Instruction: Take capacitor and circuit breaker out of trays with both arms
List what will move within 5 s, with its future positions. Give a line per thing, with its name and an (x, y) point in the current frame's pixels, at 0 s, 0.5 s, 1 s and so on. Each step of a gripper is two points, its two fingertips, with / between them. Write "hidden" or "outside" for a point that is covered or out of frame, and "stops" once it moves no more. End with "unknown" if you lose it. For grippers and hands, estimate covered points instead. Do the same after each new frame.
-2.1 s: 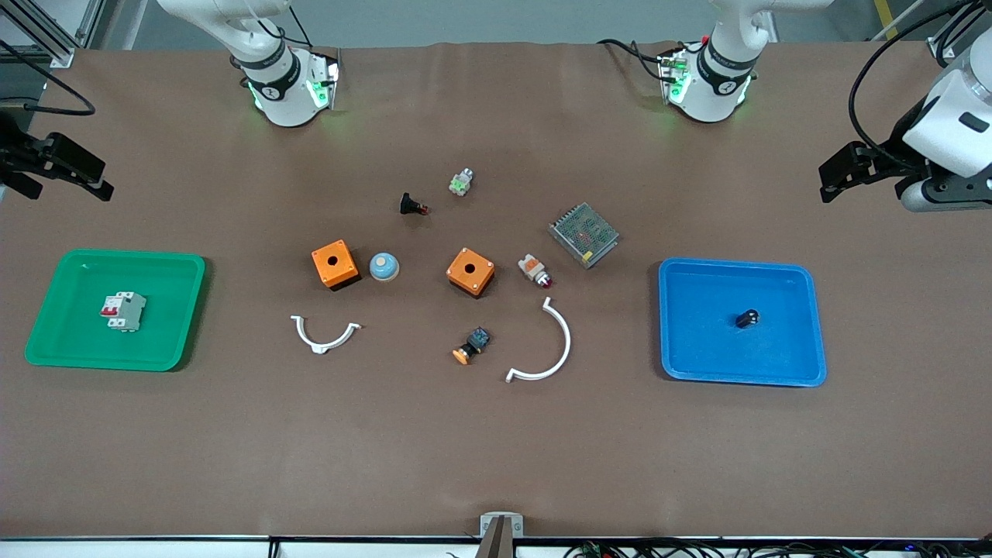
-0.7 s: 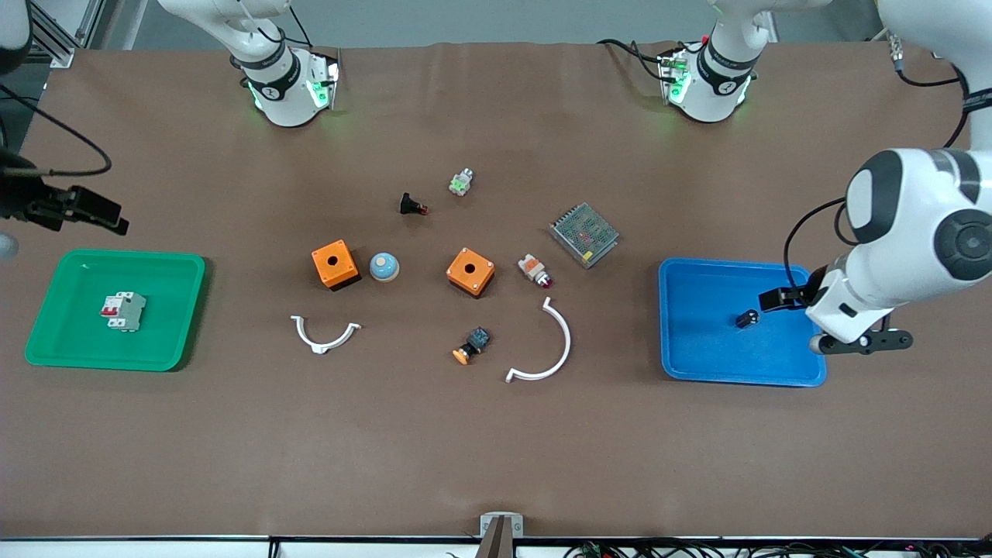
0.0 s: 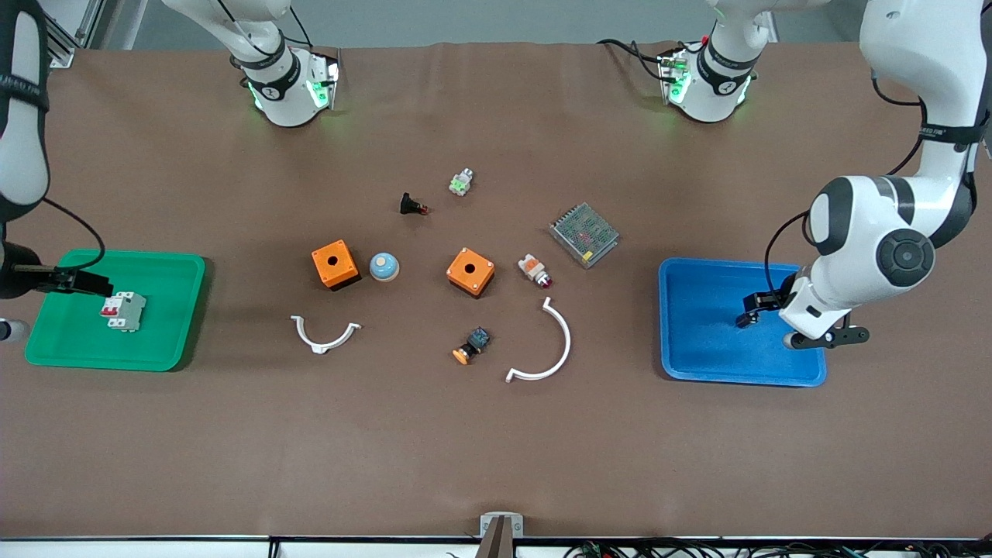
white circuit breaker with red switches: (122, 310) (122, 310) (122, 310) (122, 310) (123, 310) (126, 310) (130, 302) (142, 278) (226, 263) (325, 258) (404, 265)
small black capacitor: (747, 318) (747, 318) (747, 318) (747, 318) (747, 318) (749, 320) (748, 320) (726, 304) (655, 288) (600, 277) hidden
robot's left gripper: (749, 309)/(785, 305) (743, 318)/(776, 313) (740, 321)/(769, 317) (739, 321)/(763, 318) (738, 321)/(760, 318) (738, 321)/(752, 319) (751, 325)/(767, 324) (728, 307)/(745, 305) (663, 292)/(680, 290) (581, 283)/(596, 279) (530, 312)/(544, 307)
robot's right gripper: (51, 287)/(107, 292) (46, 318)/(94, 318) (72, 319)/(116, 317) (88, 309)/(129, 308) (98, 309)/(128, 309) (107, 310)/(124, 310) (104, 305)/(122, 304) (105, 276)/(126, 276) (218, 263)/(239, 263) (311, 255)/(330, 257) (398, 254)/(416, 257)

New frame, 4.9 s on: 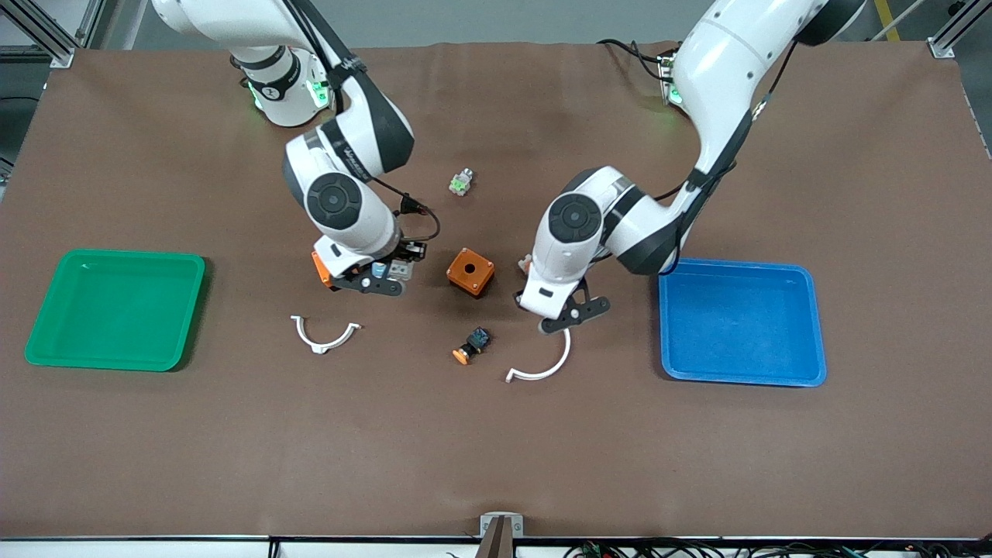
white circuit breaker with red switches: (403, 265) (411, 266) (419, 266) stops
robot's left gripper: (535, 307)/(550, 301) (517, 327)/(531, 322) (513, 331)/(538, 322) (532, 347)/(576, 336) (640, 333)/(695, 325) (748, 302)/(811, 295) (837, 267)/(907, 260) (854, 250)/(925, 242) (857, 220)/(929, 219) (858, 187)/(932, 187) (853, 187)/(924, 188)
robot's right gripper: (390, 254)/(408, 257) (406, 255)/(423, 258) (408, 258)/(424, 262) (416, 259)/(433, 261) (406, 251)/(437, 257) (351, 205)/(397, 215) (229, 195)/(280, 203) (125, 210)/(181, 212) (59, 206)/(123, 205) (61, 208)/(125, 207) (67, 212)/(130, 212)

